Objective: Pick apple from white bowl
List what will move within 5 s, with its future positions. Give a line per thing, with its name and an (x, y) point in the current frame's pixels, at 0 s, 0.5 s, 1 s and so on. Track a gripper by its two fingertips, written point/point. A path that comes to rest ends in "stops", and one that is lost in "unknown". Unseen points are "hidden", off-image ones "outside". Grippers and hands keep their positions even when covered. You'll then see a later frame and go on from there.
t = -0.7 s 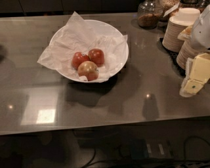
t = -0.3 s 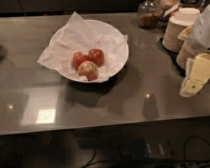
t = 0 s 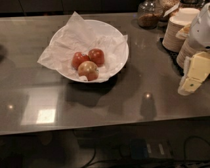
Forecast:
robot gripper: (176, 36)/(181, 93) (156, 29)/(167, 83) (141, 21)/(156, 73) (130, 16)/(148, 67) (122, 17)/(139, 66) (112, 21)/(128, 65) (106, 24)/(121, 65) (99, 32)/(112, 63) (97, 36)/(108, 61) (96, 39)/(107, 60) (94, 42)/(104, 63)

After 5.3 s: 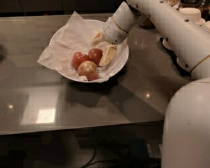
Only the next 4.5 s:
red apple: (96, 57) (96, 57) (96, 57) (96, 57) (97, 57) (99, 56) (102, 52) (106, 47) (110, 41) (112, 38)
robot gripper: (92, 44)/(101, 65) (89, 47)/(99, 67) (88, 49)/(97, 67) (88, 51)/(97, 67) (89, 52)/(98, 67) (90, 51)/(99, 66) (94, 46)/(102, 62) (97, 41)/(105, 58) (101, 34)/(110, 53) (102, 30)/(111, 51)

